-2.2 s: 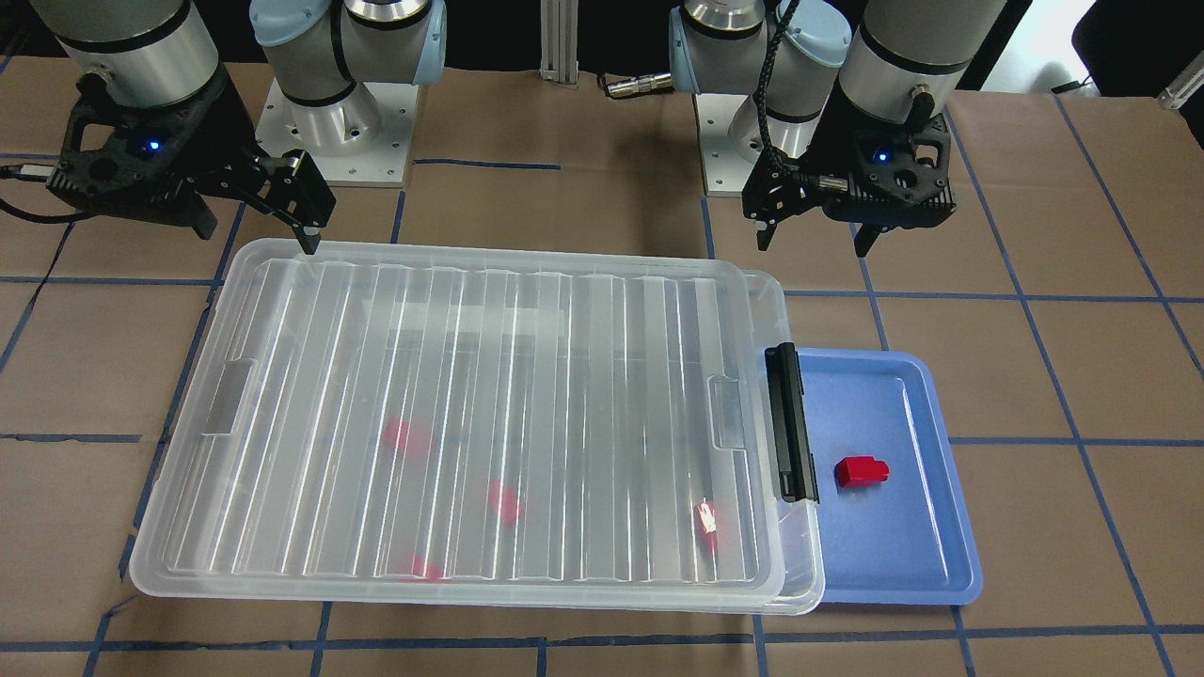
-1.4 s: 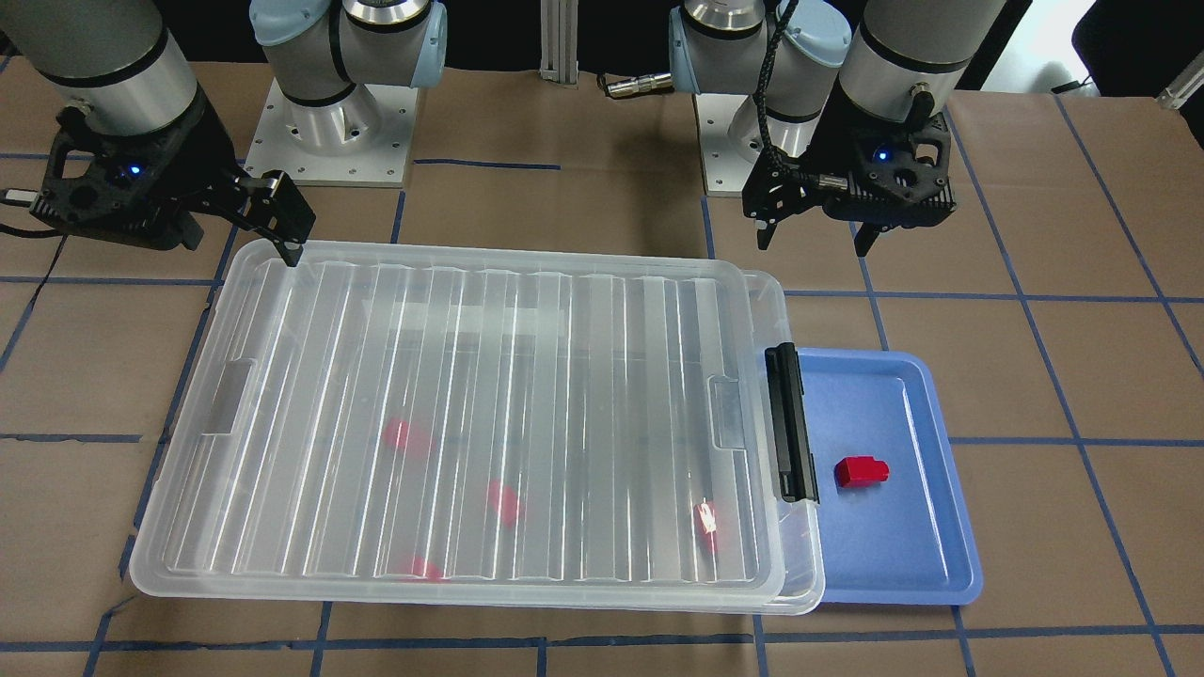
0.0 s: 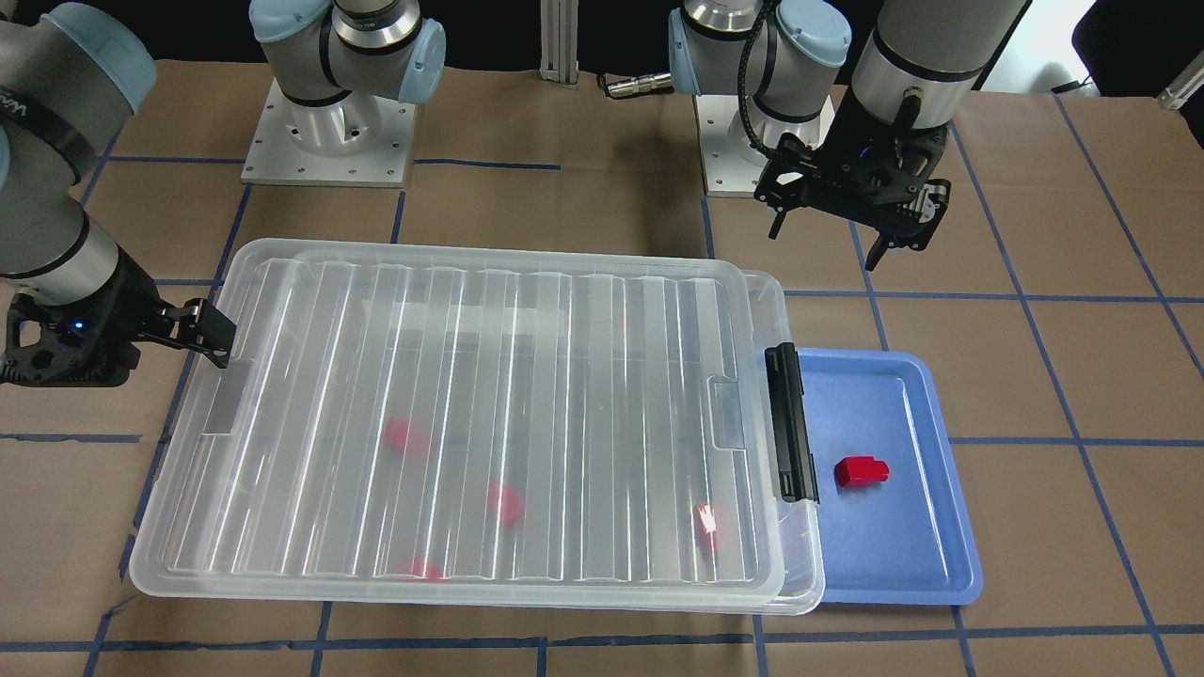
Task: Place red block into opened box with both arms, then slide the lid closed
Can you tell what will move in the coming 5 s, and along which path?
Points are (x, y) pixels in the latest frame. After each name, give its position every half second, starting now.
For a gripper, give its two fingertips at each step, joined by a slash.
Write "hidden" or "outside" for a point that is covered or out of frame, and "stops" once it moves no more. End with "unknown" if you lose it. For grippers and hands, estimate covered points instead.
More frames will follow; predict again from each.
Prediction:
clear plastic lid: (472, 418) (413, 412) (354, 406) (310, 402) (302, 402) stops
red block: (862, 472) (862, 472) (862, 472) (862, 472) (862, 472) (862, 472) (862, 472) (862, 472) (862, 472) (864, 455) (867, 434)
robot's left gripper: (863, 265)/(776, 236) (861, 305)/(795, 247) (868, 328)/(832, 255) (914, 345)/(886, 271) (913, 403)/(888, 328) (898, 463)/(875, 392) (875, 494)/(856, 426) (860, 495)/(844, 429) (856, 496)/(843, 443) (857, 486)/(851, 461) (861, 454)/(853, 427)
robot's right gripper: (222, 360)/(139, 360) (182, 353)/(98, 358) (111, 339)/(24, 344) (53, 327)/outside (21, 321)/outside outside (52, 260)/outside (231, 248)/(132, 230) (298, 247)/(200, 229) stops

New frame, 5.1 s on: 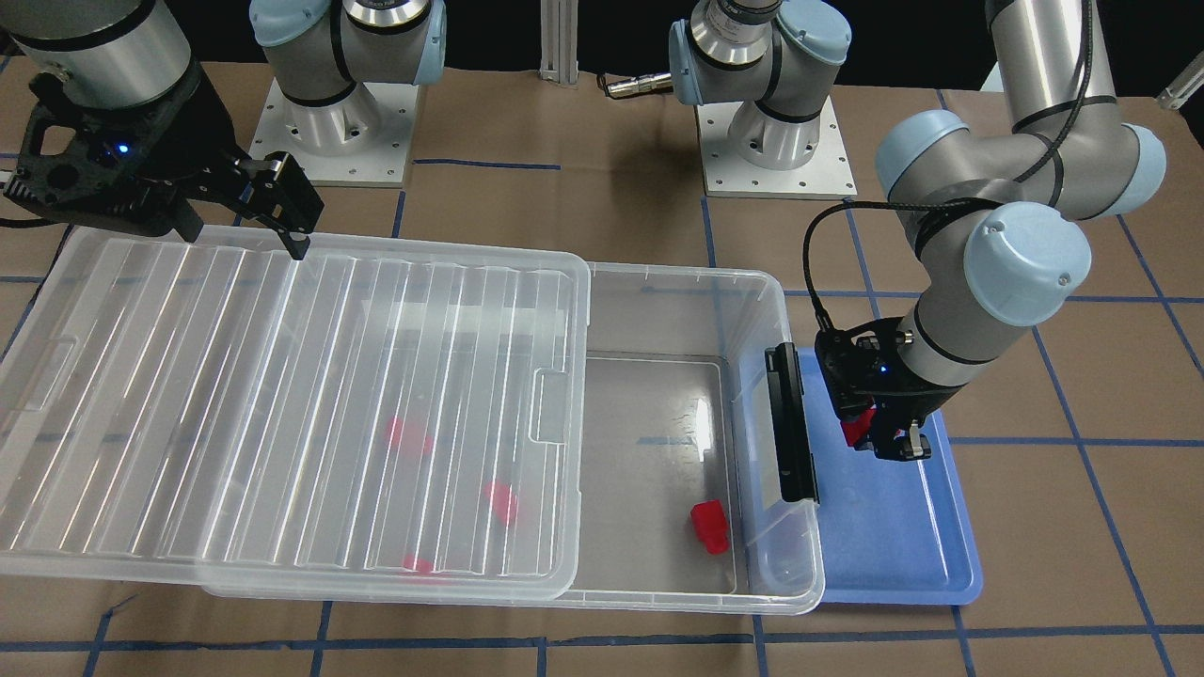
red block: (867, 431) (798, 406) (730, 382) (686, 396) (662, 428) (655, 437) stops
robot's left gripper: (859, 445)/(849, 418) (812, 397)/(803, 370) (722, 383)/(715, 356) (672, 415)/(668, 388) (650, 443)/(647, 418) (643, 453)/(641, 426) (653, 466)/(643, 403) (682, 390)/(666, 321) (752, 306)/(705, 241) (816, 265)/(732, 234) (835, 254)/(745, 252)
robot's right gripper: (300, 250)/(201, 233) (299, 250)/(201, 234) (300, 250)/(202, 234) (299, 250)/(201, 233) (298, 248)/(200, 231) (298, 248)/(200, 231) (297, 248)/(199, 231) (292, 250)/(194, 232) (163, 259)/(60, 248) outside outside

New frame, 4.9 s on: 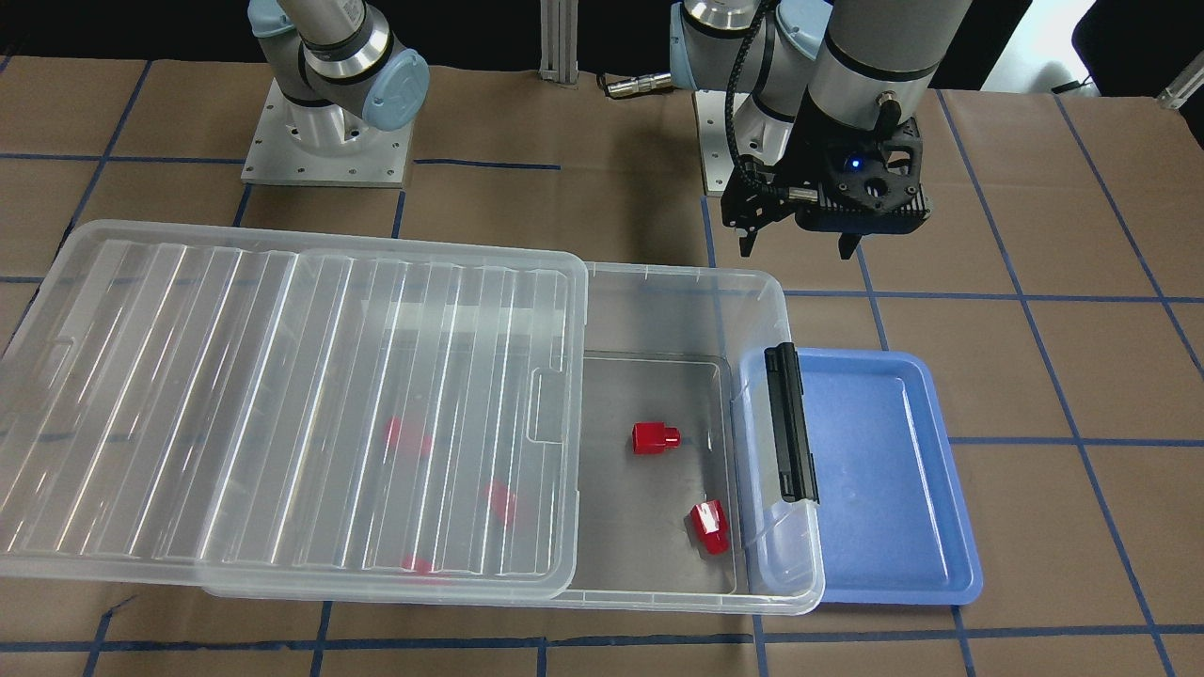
clear plastic lid: (295, 402) (295, 402) (323, 406) (352, 410) (386, 412) (423, 413) (460, 415) stops
robot's right gripper: outside outside (22, 342)/outside (61, 350)/outside (104, 344)/(32, 345) (149, 341)/(75, 347) (186, 344)/(111, 354) (206, 342)/(130, 353) (214, 341)/(136, 352) (262, 336)/(172, 339) (302, 287)/(209, 280)

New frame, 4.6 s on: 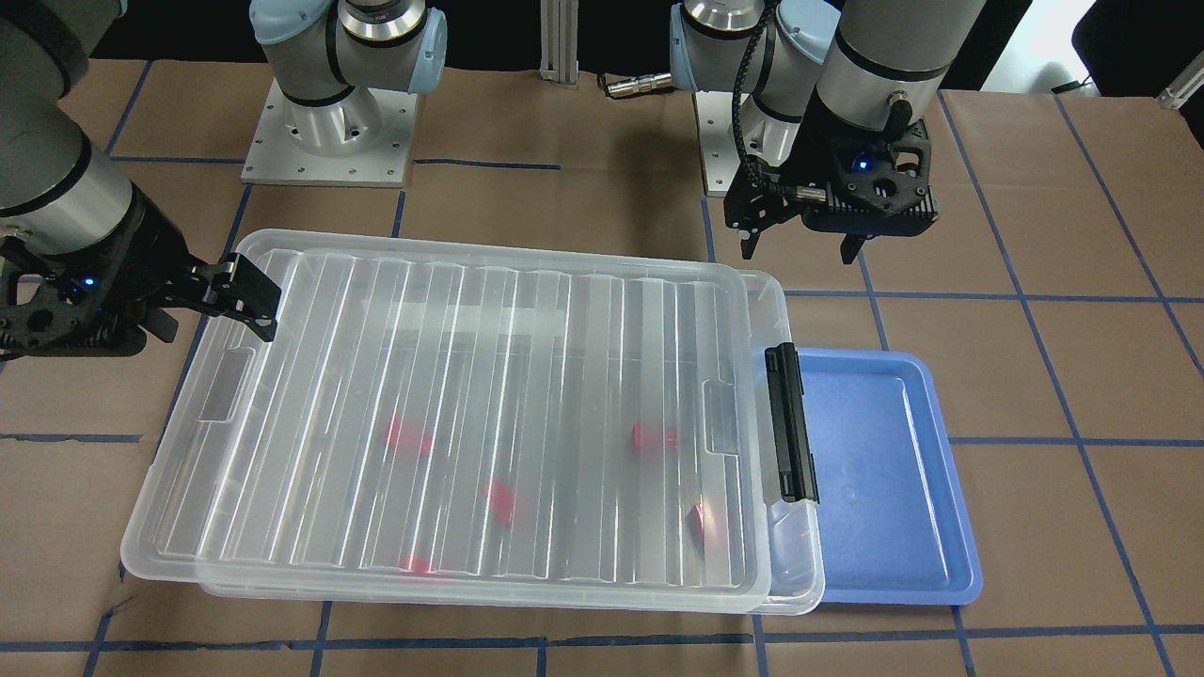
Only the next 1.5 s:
robot's right gripper: (269, 332)/(178, 333) (308, 277)/(215, 268) (314, 243)/(220, 227) (310, 242)/(216, 225)

